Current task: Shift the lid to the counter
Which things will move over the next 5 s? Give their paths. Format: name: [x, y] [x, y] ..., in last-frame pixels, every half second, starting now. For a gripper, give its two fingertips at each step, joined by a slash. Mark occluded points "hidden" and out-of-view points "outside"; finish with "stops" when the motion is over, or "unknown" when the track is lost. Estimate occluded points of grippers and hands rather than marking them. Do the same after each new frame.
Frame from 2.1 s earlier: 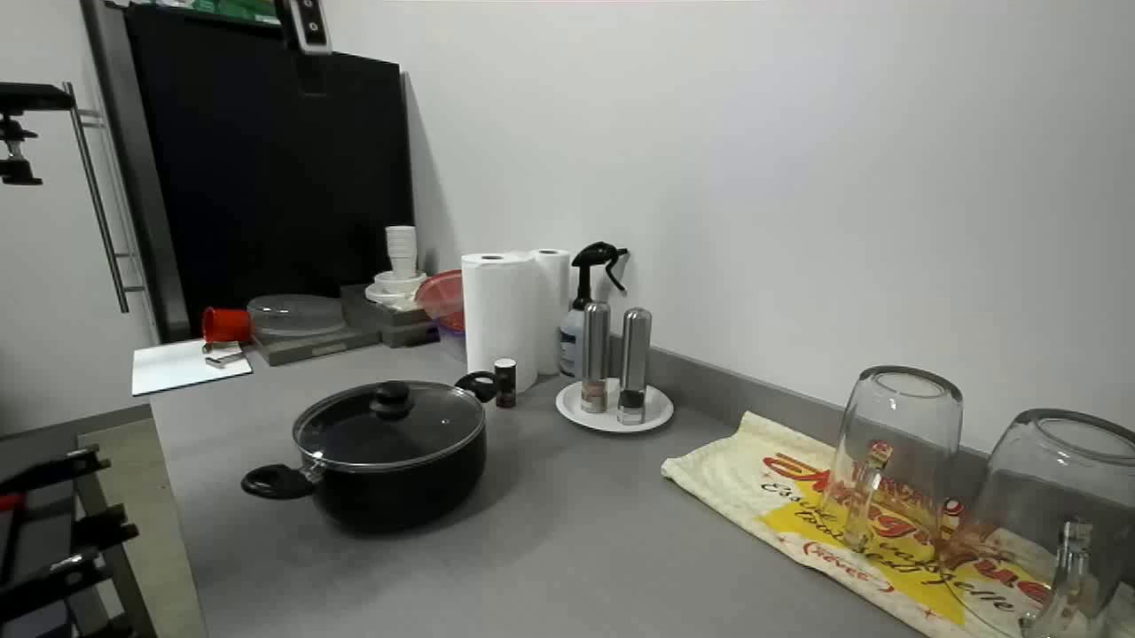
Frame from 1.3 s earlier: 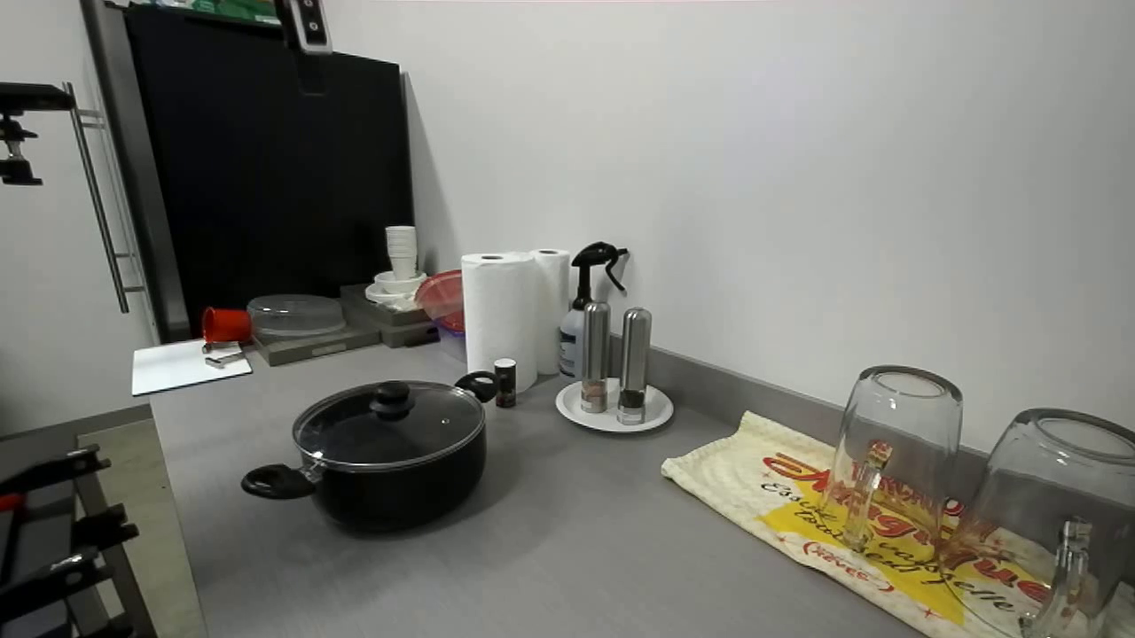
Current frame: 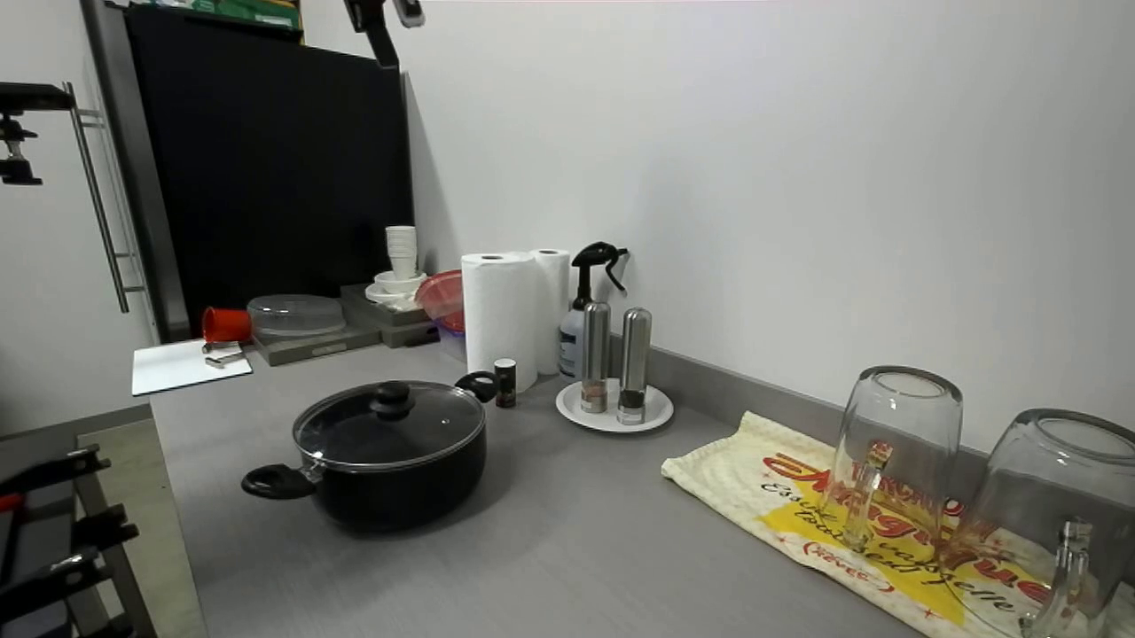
gripper: [416, 24]/[394, 65] [487, 111]/[454, 131] [485, 208]/[454, 212] [467, 277]/[437, 273] [446, 308]/[418, 301] [371, 342]/[358, 335] [321, 375]/[335, 370] [353, 314]/[371, 316] [383, 302]/[395, 303] [388, 315]/[394, 311] [377, 337]/[380, 329]

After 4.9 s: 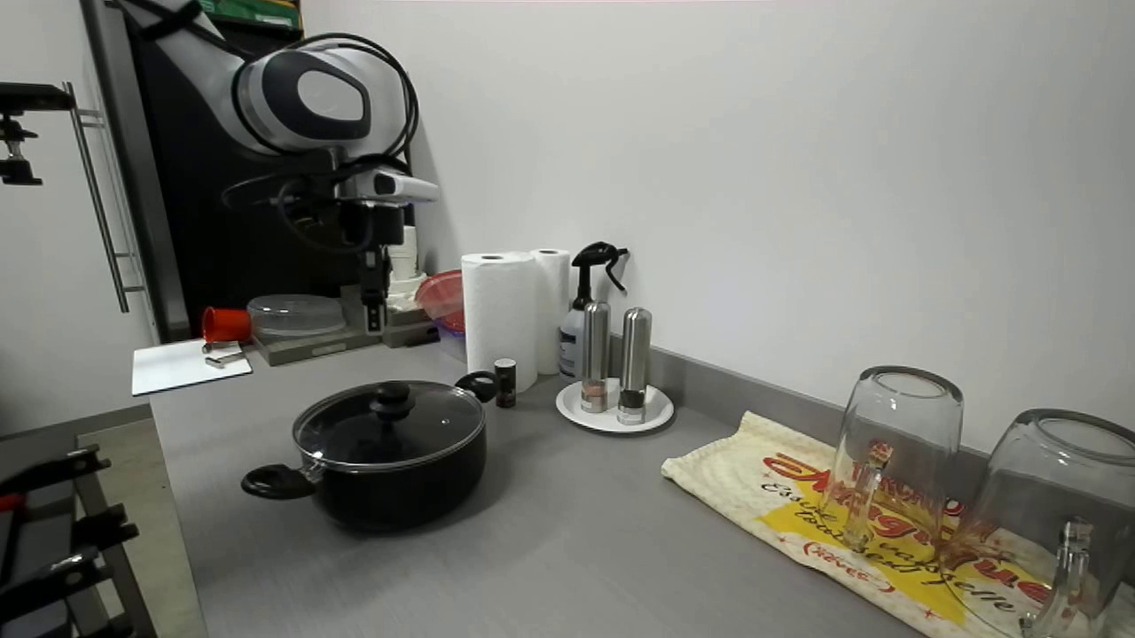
glass pot lid with black knob: [388, 424] [388, 424] [388, 424] [388, 424] [388, 424] [388, 424] [388, 424] [388, 423] [396, 413] [415, 370] [433, 312]
gripper: [378, 335]/[381, 327] [378, 347]/[381, 338] [401, 352]/[402, 342] [411, 367]/[407, 354] [406, 377]/[401, 363] [400, 386]/[396, 370] [389, 397]/[386, 380] [388, 400]/[387, 390] [390, 398]/[389, 388] [419, 345]/[416, 339] [431, 274]/[429, 276]

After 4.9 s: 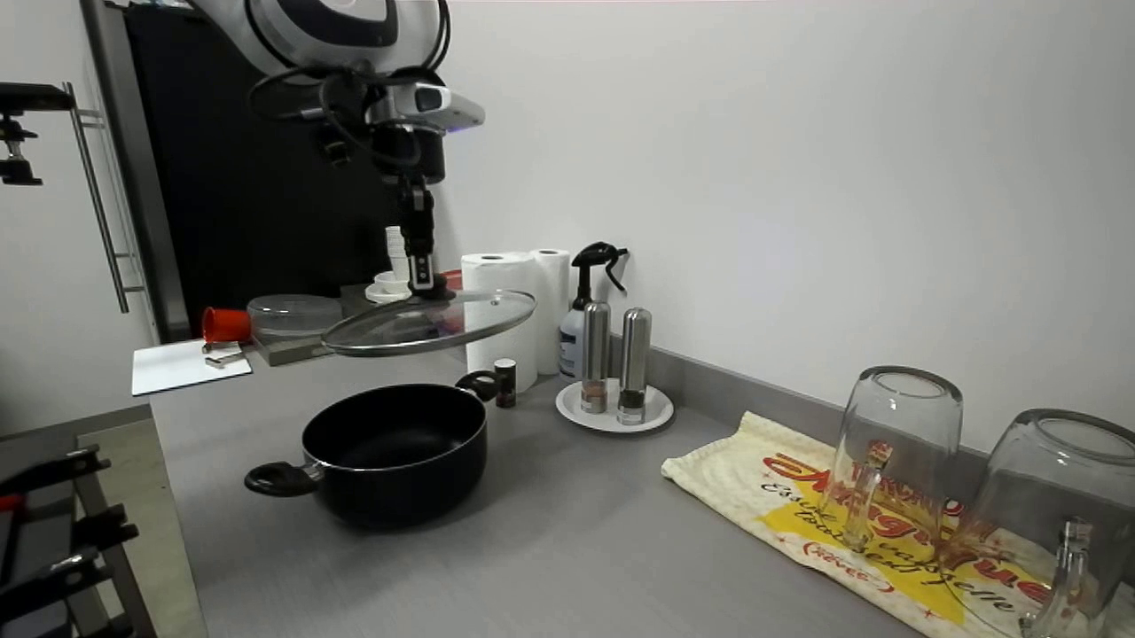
glass pot lid with black knob: [429, 321] [450, 297] [488, 318] [500, 394] [513, 469] [516, 523] [521, 531] [553, 550] [574, 588] [580, 595] [580, 595]
gripper: [427, 289]/[424, 289] [439, 253]/[442, 259] [490, 264]/[496, 272] [571, 353]/[569, 352] [546, 452]/[545, 437] [514, 491]/[516, 472] [513, 492]/[516, 476] [552, 513]/[555, 497] [567, 568]/[570, 549] [578, 560]/[580, 542] [578, 559]/[580, 541]

